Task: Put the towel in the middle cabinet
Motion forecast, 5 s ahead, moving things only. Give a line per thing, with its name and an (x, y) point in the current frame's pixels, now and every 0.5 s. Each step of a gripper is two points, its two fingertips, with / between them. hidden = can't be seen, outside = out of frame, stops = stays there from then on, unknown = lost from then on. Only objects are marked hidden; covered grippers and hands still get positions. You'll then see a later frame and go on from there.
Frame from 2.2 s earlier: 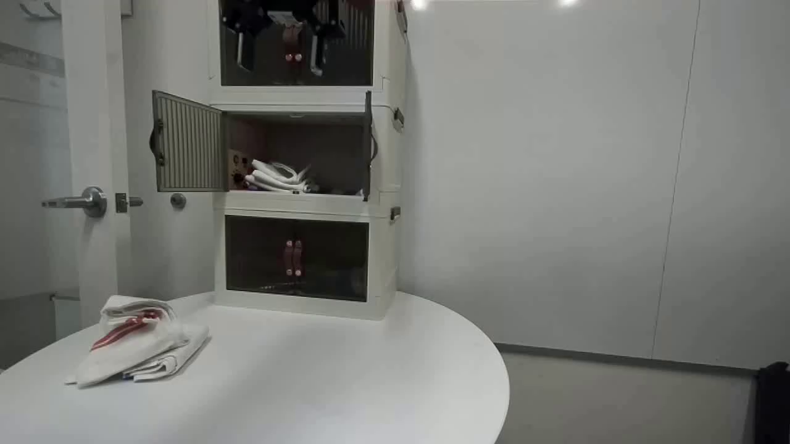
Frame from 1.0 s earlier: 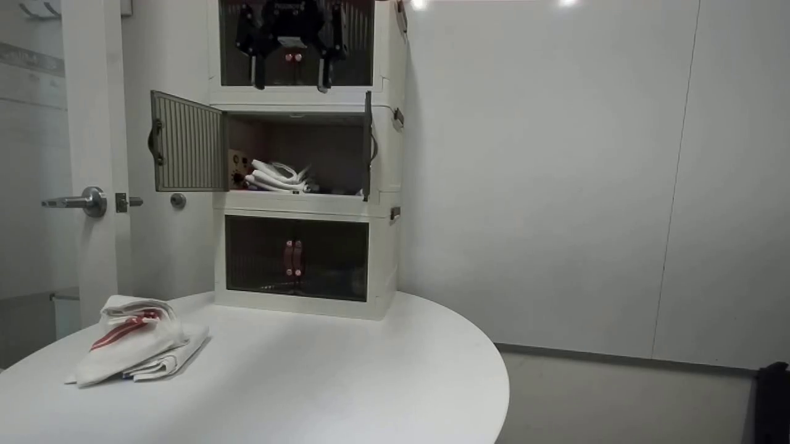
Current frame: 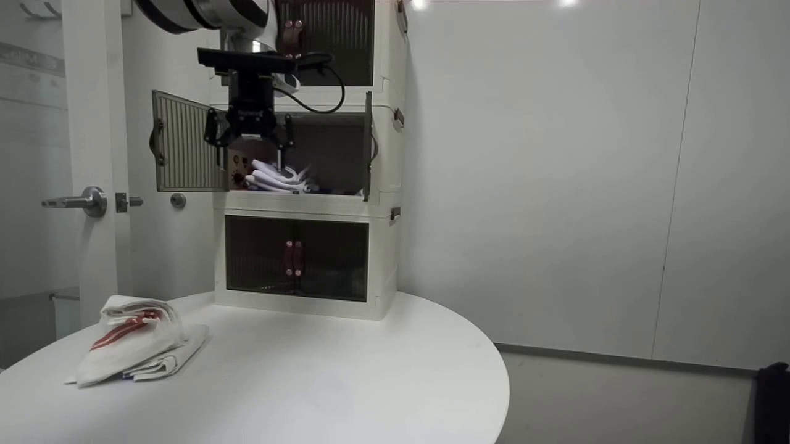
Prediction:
gripper: (279, 172)/(228, 172) (268, 187)/(220, 190) (248, 186)/(199, 189) (246, 176)/(198, 177) (236, 182)/(187, 184) (178, 242)/(120, 252) (152, 272)/(90, 287) (161, 286)/(101, 301) (175, 307)/(117, 324) (170, 316)/(134, 327) (159, 314)/(154, 315)

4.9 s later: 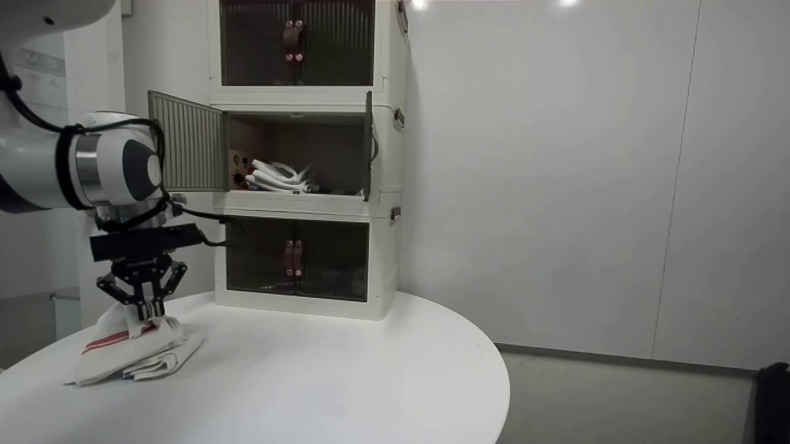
white towel with red stripes: (130, 339) (158, 314) (200, 280) (242, 252) (270, 228) (283, 205) (297, 179) (301, 162) stops
gripper: (157, 317)/(147, 320) (182, 290)/(178, 291) (208, 258)/(204, 259) (245, 223)/(241, 225) (265, 202)/(262, 204) (279, 180)/(276, 182) (293, 152)/(290, 154) (296, 138)/(294, 139) stops

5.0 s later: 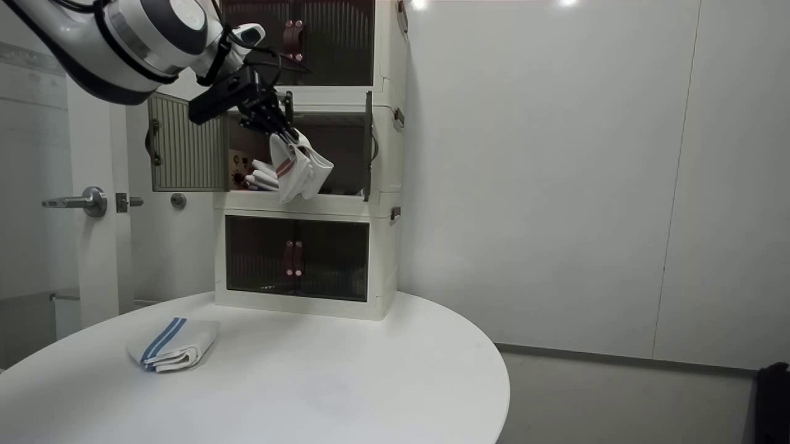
white towel with red stripes: (299, 166) (299, 172) (310, 167) (325, 165) (331, 163) (336, 162) (339, 165) (341, 170) (346, 174) (347, 178) (348, 181)
gripper: (295, 141)/(292, 143) (294, 147)/(292, 149) (304, 143)/(302, 145) (321, 141)/(319, 143) (329, 140)/(327, 142) (335, 137)/(333, 139) (338, 142)/(335, 143) (341, 151)/(339, 152) (351, 159)/(349, 160) (351, 170)/(349, 170) (352, 177)/(350, 178)

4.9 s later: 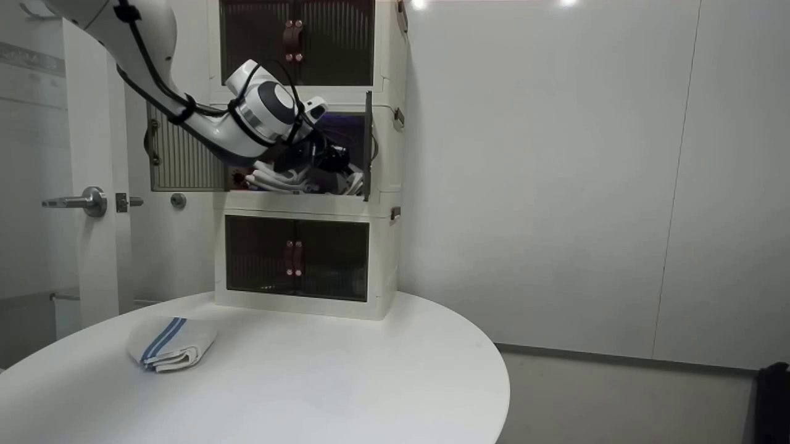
gripper: (352, 177)/(350, 178) (350, 183)/(348, 183) (350, 188)/(348, 188) (349, 190)/(347, 190) (352, 189)/(339, 190) (355, 185)/(333, 186) (353, 175)/(329, 177) (338, 163)/(312, 167) (323, 167)/(292, 173) (311, 157)/(277, 158) (298, 152)/(259, 154)

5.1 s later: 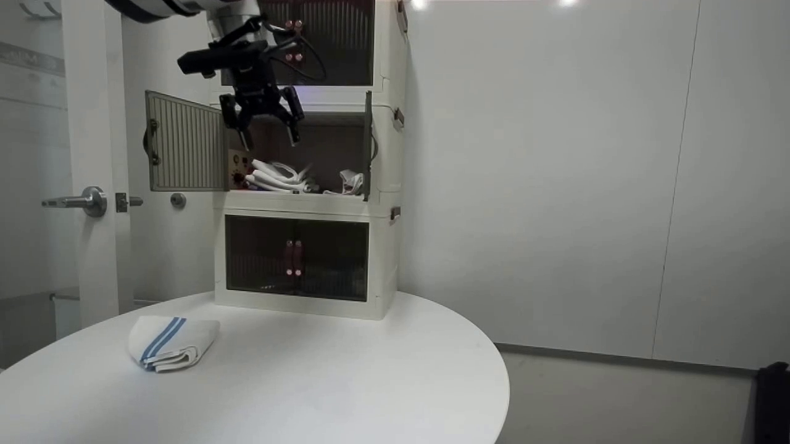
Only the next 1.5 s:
gripper: (294, 146)/(253, 151) (261, 114)/(215, 123) (240, 96)/(194, 106) (234, 95)/(188, 105)

